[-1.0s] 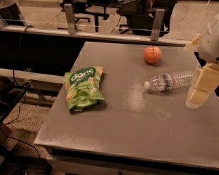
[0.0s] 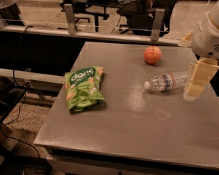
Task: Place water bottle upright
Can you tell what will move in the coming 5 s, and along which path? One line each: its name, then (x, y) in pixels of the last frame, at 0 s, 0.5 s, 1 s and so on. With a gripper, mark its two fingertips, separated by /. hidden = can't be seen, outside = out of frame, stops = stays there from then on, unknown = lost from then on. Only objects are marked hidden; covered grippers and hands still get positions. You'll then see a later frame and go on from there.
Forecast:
clear plastic water bottle: (172, 81) (172, 81) (172, 81) (172, 81) (172, 81) (172, 81) (172, 81) (171, 81) (171, 80) (171, 75) (173, 72)
robot gripper: (189, 98)/(179, 44) (188, 94)/(175, 45) (186, 94)/(170, 49) (183, 97)/(166, 57) (181, 99)/(163, 62) (177, 100)/(160, 66) (175, 98)/(159, 70) (170, 93)/(160, 71) (166, 87)/(161, 72) (164, 81)/(161, 67) (167, 78)/(167, 63)

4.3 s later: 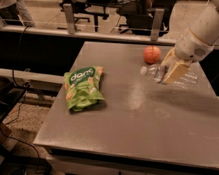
clear plastic water bottle: (171, 76) (172, 73) (174, 70) (175, 70) (178, 76) (181, 82) (182, 86) (184, 89) (184, 90) (183, 90) (181, 90)
robot gripper: (164, 82)/(159, 68) (166, 79)/(165, 64) (168, 76)/(171, 60) (171, 75)/(176, 59) (173, 81)/(180, 66) (176, 86)/(184, 72) (178, 91)/(186, 78) (179, 93)/(187, 80) (180, 94)/(188, 82) (179, 95)/(188, 82) (178, 97)/(187, 81)

